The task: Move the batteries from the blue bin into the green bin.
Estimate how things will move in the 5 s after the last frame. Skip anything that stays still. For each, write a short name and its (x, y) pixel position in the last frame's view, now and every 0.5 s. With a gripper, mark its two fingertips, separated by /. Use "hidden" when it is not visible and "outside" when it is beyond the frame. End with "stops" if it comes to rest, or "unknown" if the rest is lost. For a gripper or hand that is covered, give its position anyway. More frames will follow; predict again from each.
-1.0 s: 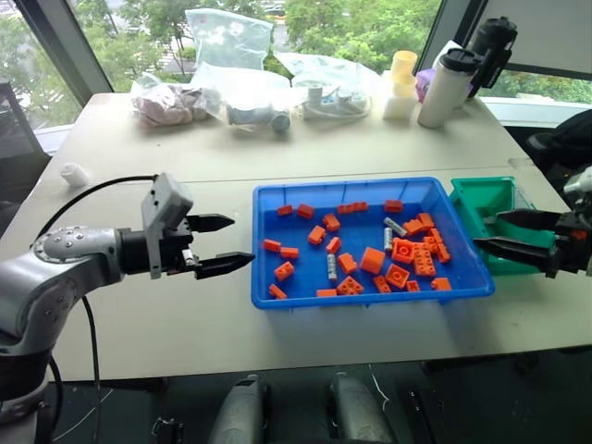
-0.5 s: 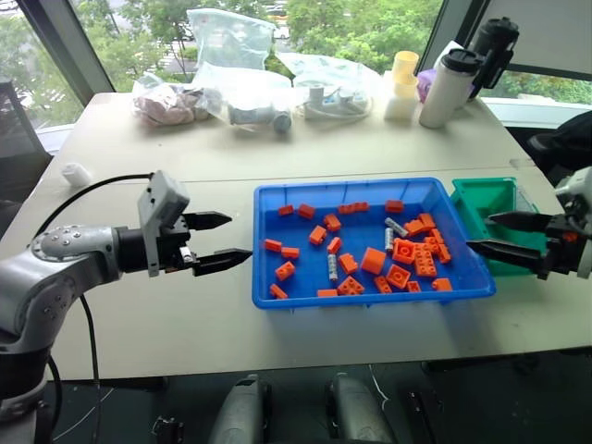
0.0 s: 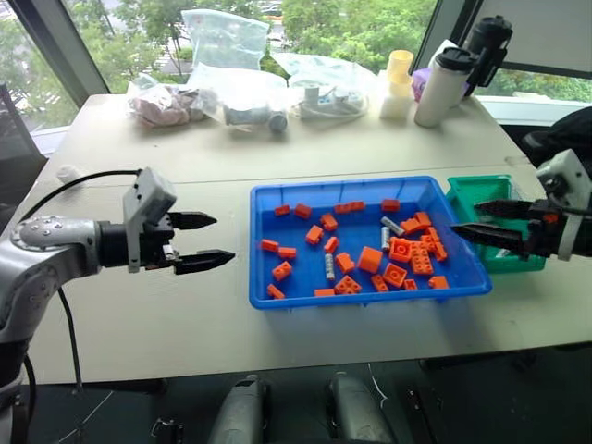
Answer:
grey battery: (331, 267) (329, 267) (328, 267) (321, 269) (323, 270) (456, 158) (502, 192) hidden hidden hidden hidden
small orange block: (347, 263) (349, 263) (352, 264) (353, 255) hidden (357, 250) stops
square orange block: (402, 251) hidden hidden hidden hidden (402, 251) (402, 251) (402, 251) (402, 251) (402, 251) (410, 266)
left gripper: (217, 220)/(236, 254) (231, 223)/(248, 260) (244, 225)/(259, 265) (250, 226)/(265, 265) (253, 223)/(269, 265) (282, 197)/(299, 236) (315, 194)/(326, 237) (311, 194)/(322, 238) (301, 197)/(311, 242) (293, 199)/(302, 246) (294, 199)/(305, 245)
right gripper: (450, 227)/(473, 205) (389, 254)/(410, 231) (328, 281)/(347, 257) (314, 274)/(328, 254) (318, 272)/(325, 264) (449, 158)/(458, 154) (493, 193)/(509, 186) (474, 191)/(512, 173) (418, 218)/(452, 202) (373, 244)/(403, 232) (378, 240)/(388, 234)

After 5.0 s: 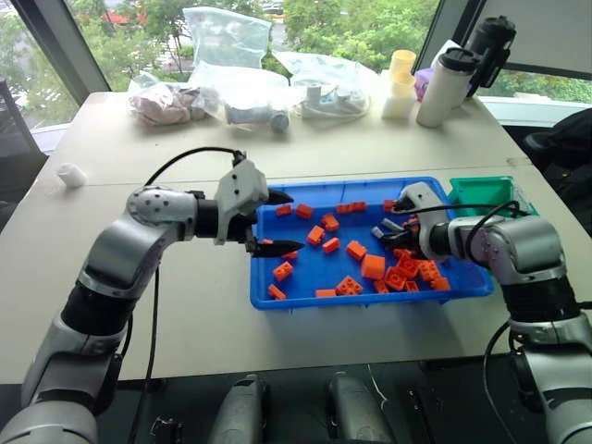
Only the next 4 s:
grey battery: (382, 237) (419, 186) (514, 193) (500, 249) (500, 249) hidden (500, 249) stops
grey battery: (395, 227) (395, 227) (395, 227) (395, 227) (395, 227) (404, 214) (447, 148) (510, 195) hidden
left gripper: (294, 199)/(305, 245) (302, 179)/(315, 223) (339, 172)/(353, 216) (323, 184)/(336, 227) (292, 206)/(300, 249) (292, 206)/(302, 251) (302, 196)/(311, 241) (328, 191)/(339, 235) (317, 179)/(330, 220)
right gripper: (378, 240)/(388, 234) (413, 190)/(423, 185) (508, 198)/(518, 193) (488, 179)/(531, 162) (391, 220)/(414, 198) (391, 217)/(401, 205) (435, 146)/(442, 140) (500, 193)/(509, 190) (481, 169)/(521, 163)

